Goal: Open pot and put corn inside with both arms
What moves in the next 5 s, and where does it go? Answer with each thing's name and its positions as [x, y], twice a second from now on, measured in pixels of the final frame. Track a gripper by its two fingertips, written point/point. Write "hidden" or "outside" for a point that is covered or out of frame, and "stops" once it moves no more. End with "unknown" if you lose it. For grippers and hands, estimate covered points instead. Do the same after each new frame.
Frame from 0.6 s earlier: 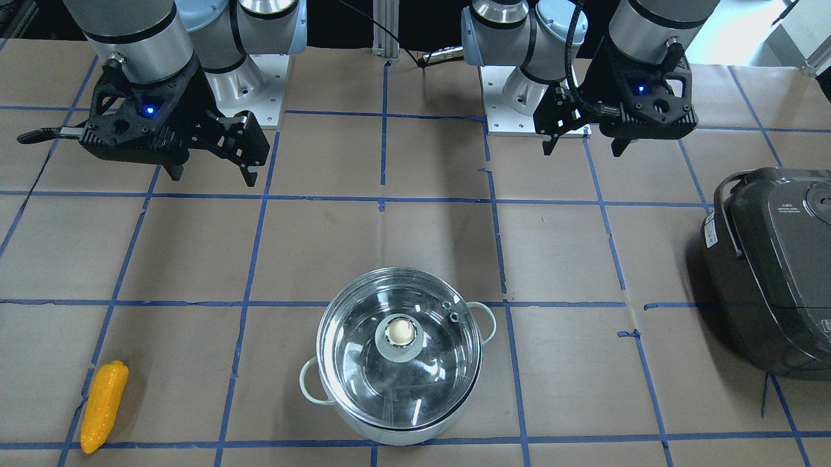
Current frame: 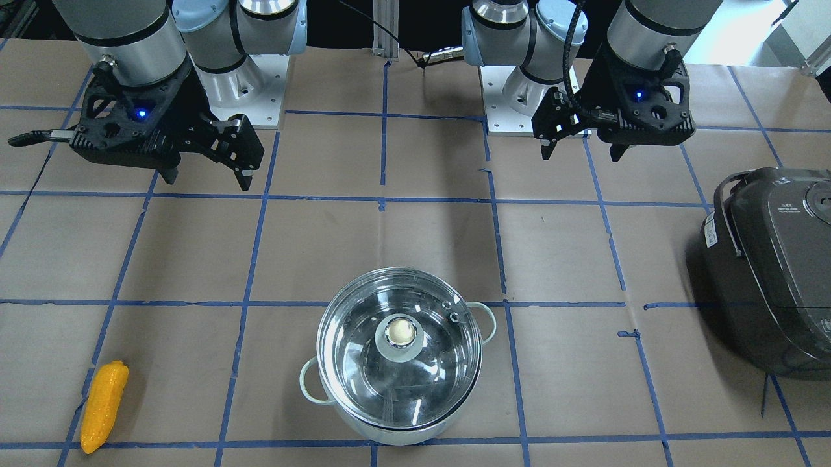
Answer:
glass pot lid: [400, 346] [400, 346] [400, 346] [400, 346] [407, 345] [413, 345] [436, 347] [555, 372] [593, 389] [591, 399] [583, 396]
yellow corn cob: [104, 406] [104, 406] [104, 406] [105, 405] [116, 390] [128, 375] [162, 362] [328, 365] [393, 366] [406, 365] [405, 363]
robot's left gripper: [608, 159]/[545, 157] [608, 178]/[543, 175] [528, 243]/[460, 238] [443, 318]/[381, 314] [423, 338]/[364, 335] [410, 340]/[375, 338] [460, 333]/[424, 331] [598, 363]/[564, 361] [623, 398]/[592, 397] [611, 400]/[583, 398] [611, 392]/[572, 389]
robot's right gripper: [245, 187]/[177, 181] [154, 230]/[82, 222] [95, 351]/[33, 346] [121, 403]/[70, 399] [128, 407]/[89, 405] [107, 393]/[83, 393] [179, 356]/[151, 357] [348, 346]/[322, 346] [419, 356]/[396, 358] [420, 359]/[395, 361] [408, 327]/[349, 331]

